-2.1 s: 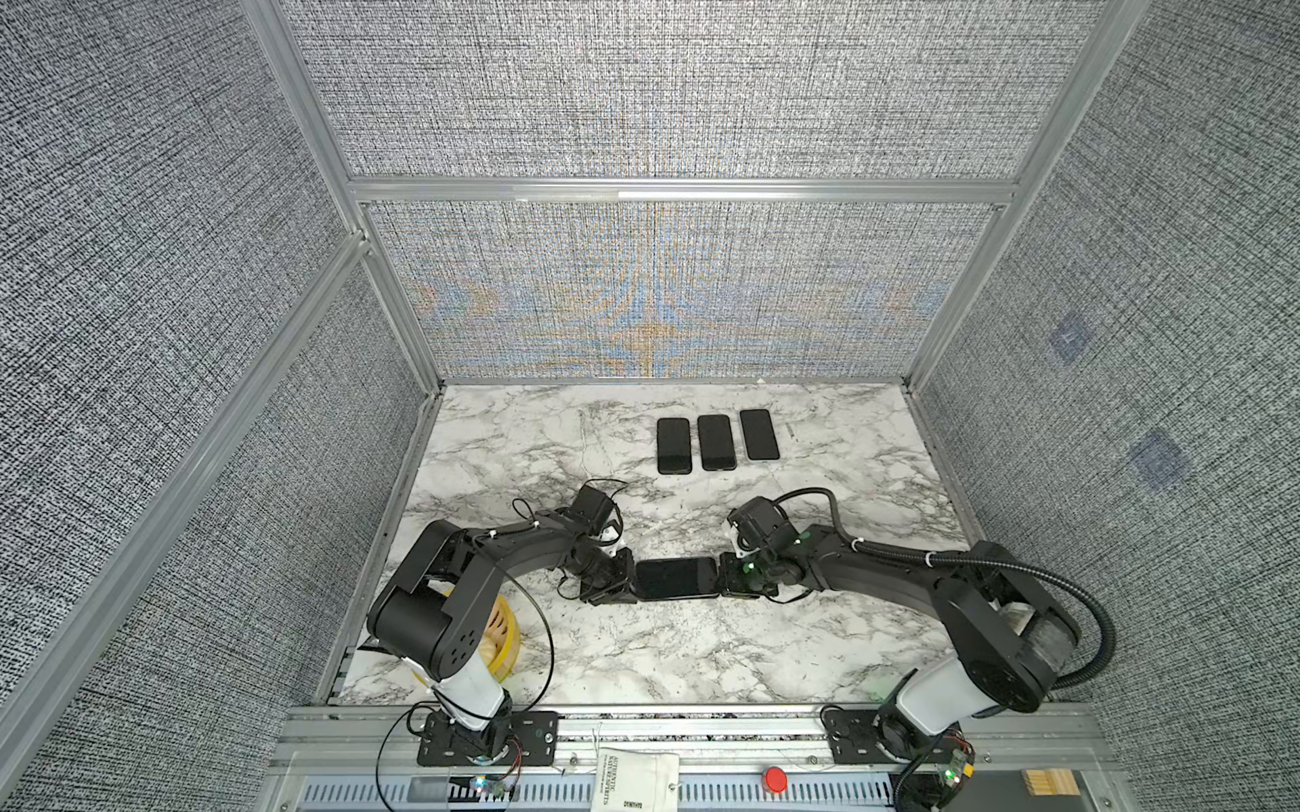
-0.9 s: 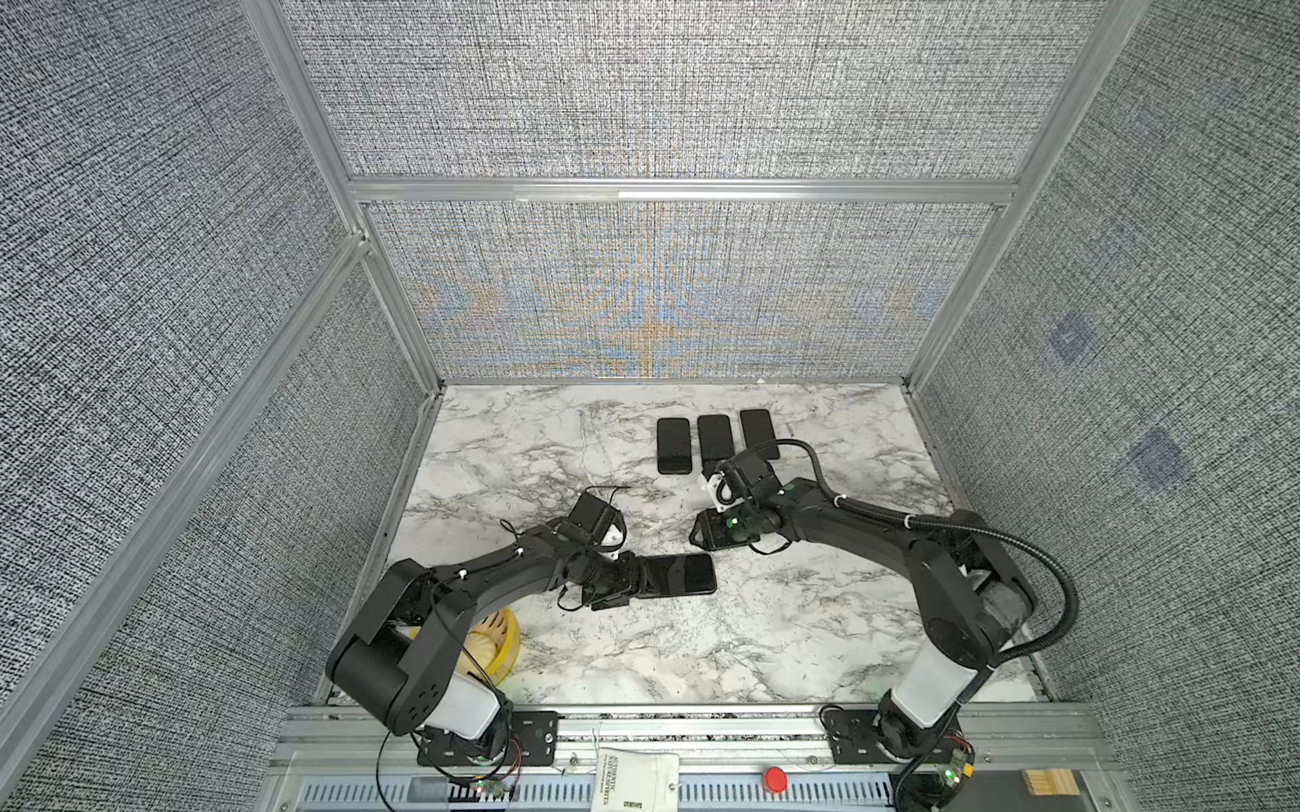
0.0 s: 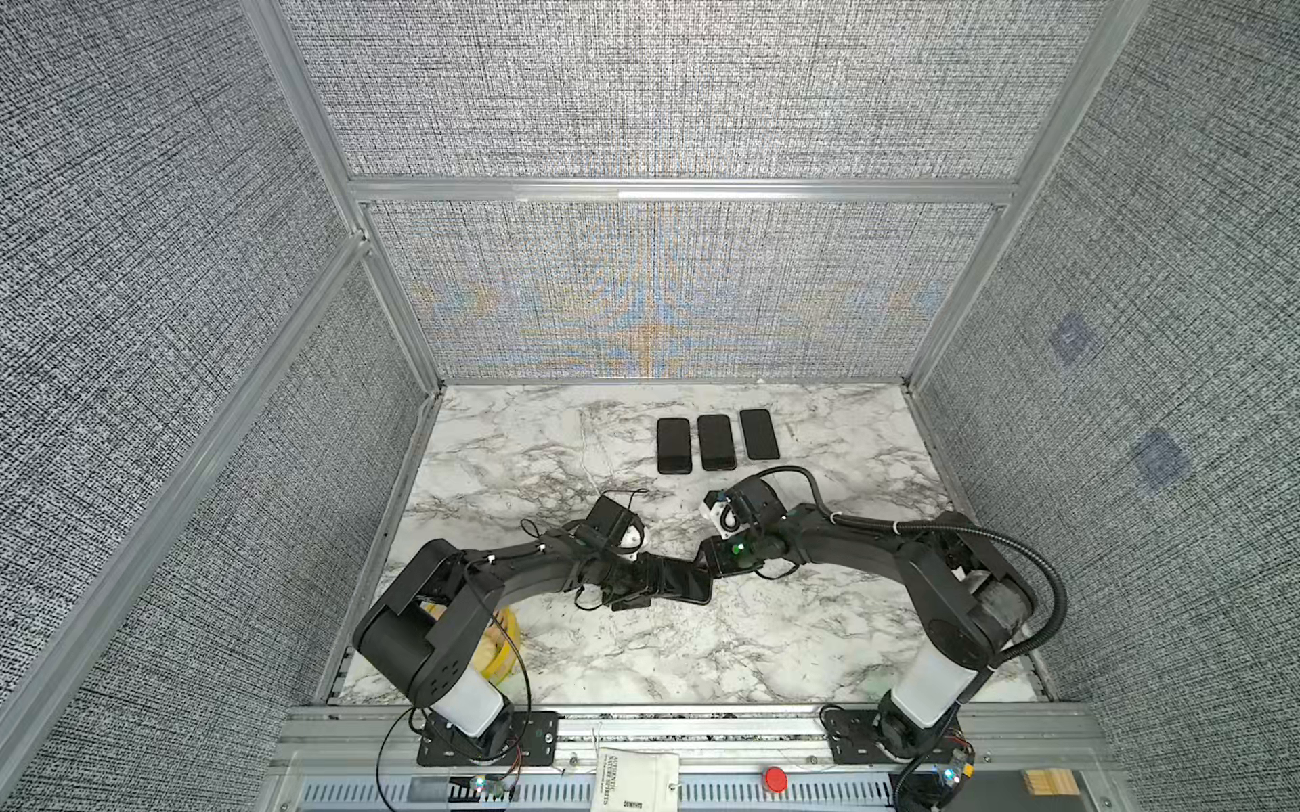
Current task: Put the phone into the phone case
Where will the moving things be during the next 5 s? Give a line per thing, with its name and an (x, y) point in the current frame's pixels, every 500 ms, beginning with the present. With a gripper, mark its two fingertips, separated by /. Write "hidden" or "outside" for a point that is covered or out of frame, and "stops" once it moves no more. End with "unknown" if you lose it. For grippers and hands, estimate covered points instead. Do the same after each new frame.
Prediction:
robot's left gripper: (650, 601)/(679, 591) (650, 575)/(677, 563) (644, 568)/(668, 555) (640, 578)/(662, 562) (648, 575)/(667, 558) (650, 577)/(668, 563) (653, 578)/(670, 566) stops

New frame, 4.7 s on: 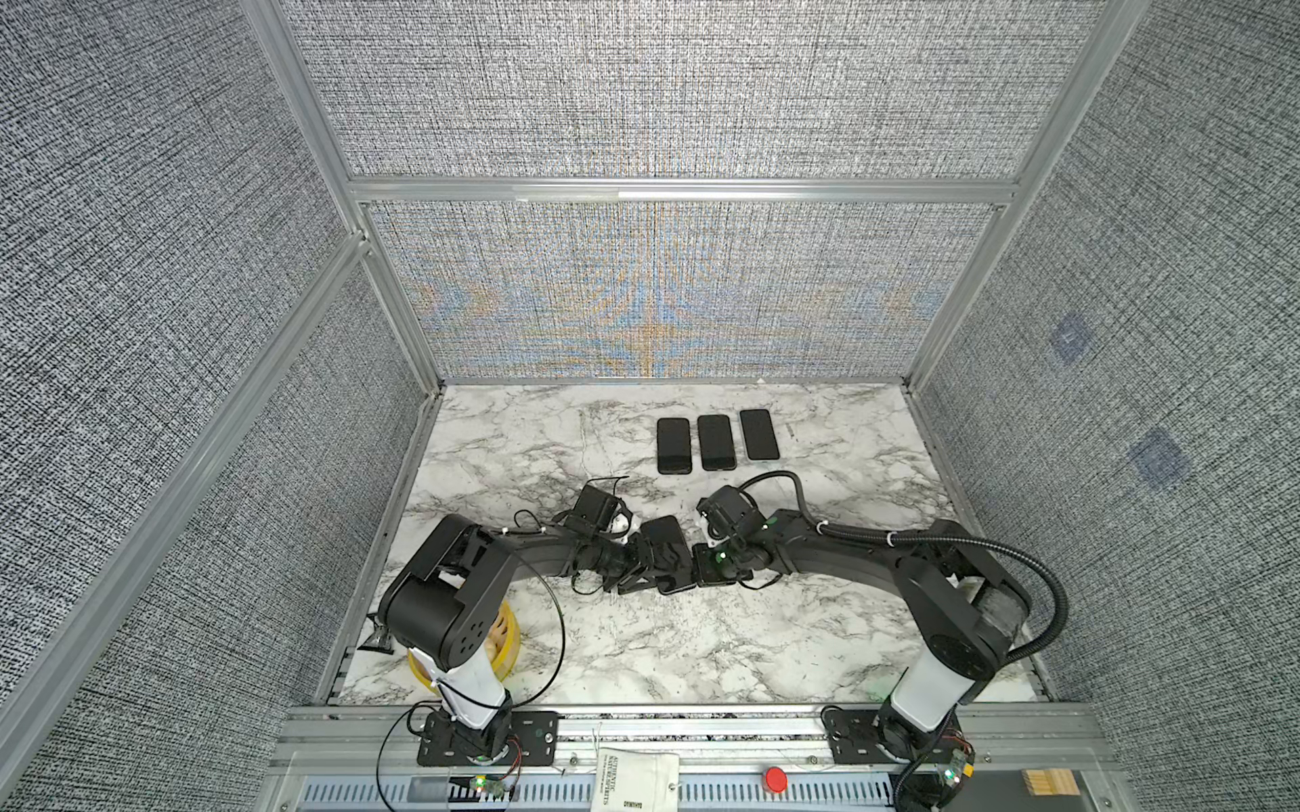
robot's left gripper: (655, 585)/(672, 573) (655, 586)/(671, 574) (654, 586)/(671, 574) (652, 589)/(673, 574) (659, 591)/(676, 578) (660, 591)/(675, 580) (660, 593)/(674, 583) (661, 593)/(674, 584) (665, 592)/(677, 583) (604, 584)/(635, 569) (576, 563)/(619, 543)
robot's right gripper: (692, 580)/(696, 580) (688, 573)/(690, 573) (692, 571)/(695, 571) (695, 580)/(701, 579) (694, 579)/(701, 578) (695, 576)/(701, 576) (696, 579)/(699, 579) (697, 582)/(699, 582) (692, 580)/(694, 580) (679, 548)/(707, 548) (646, 538)/(685, 540)

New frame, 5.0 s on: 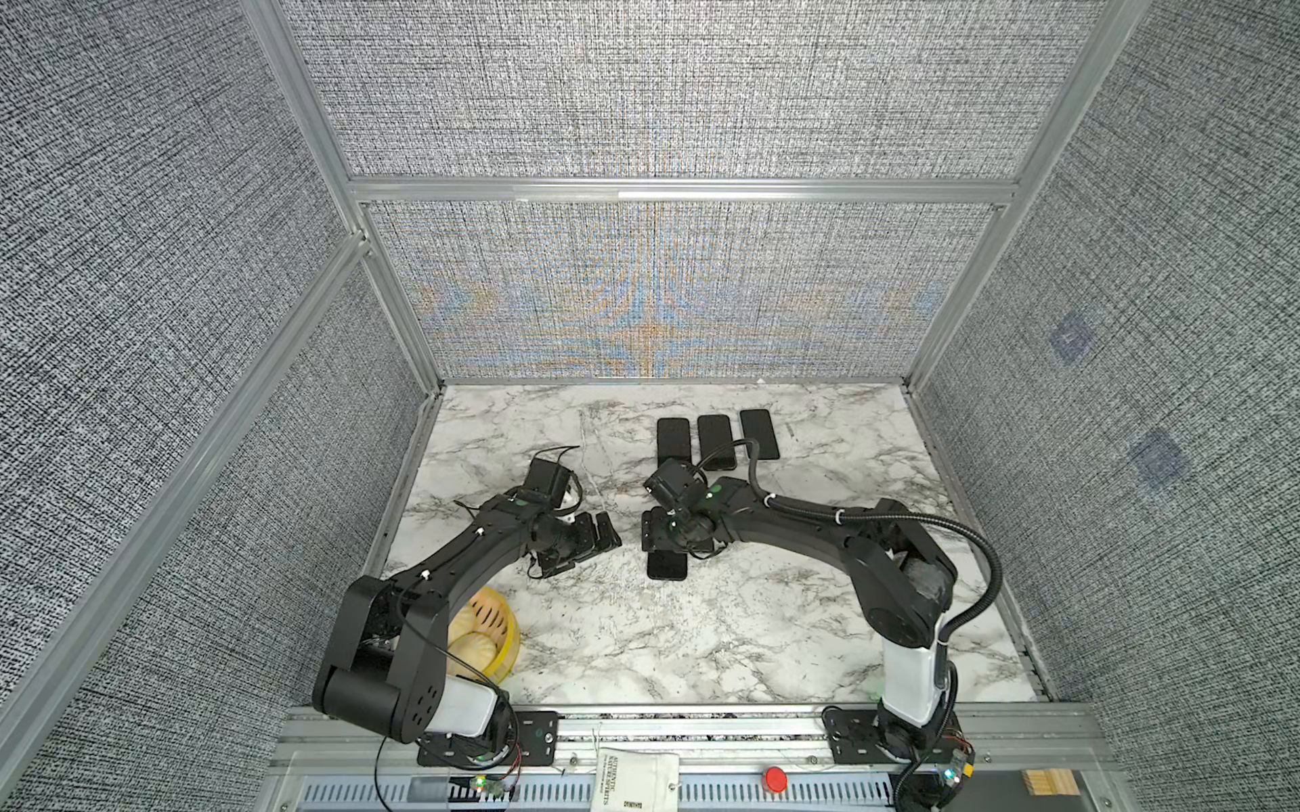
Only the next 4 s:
black smartphone: (668, 542) (675, 540) (682, 537) (710, 527) (770, 503) stops
black phone case: (668, 544) (675, 541) (682, 538) (710, 527) (770, 503) stops
robot's left gripper: (576, 563)/(619, 543) (579, 565)/(621, 544) (579, 566)/(621, 546) (584, 560)/(626, 540) (591, 550)/(631, 530) (591, 549)/(631, 529) (534, 500)/(583, 488) (474, 497)/(519, 494) (477, 495)/(526, 491)
robot's right gripper: (646, 538)/(685, 540) (647, 544)/(687, 543) (655, 550)/(695, 548) (708, 528)/(740, 526) (755, 506)/(787, 503) (760, 509)/(792, 507) (781, 492)/(827, 486) (810, 514)/(860, 507) (817, 491)/(866, 490)

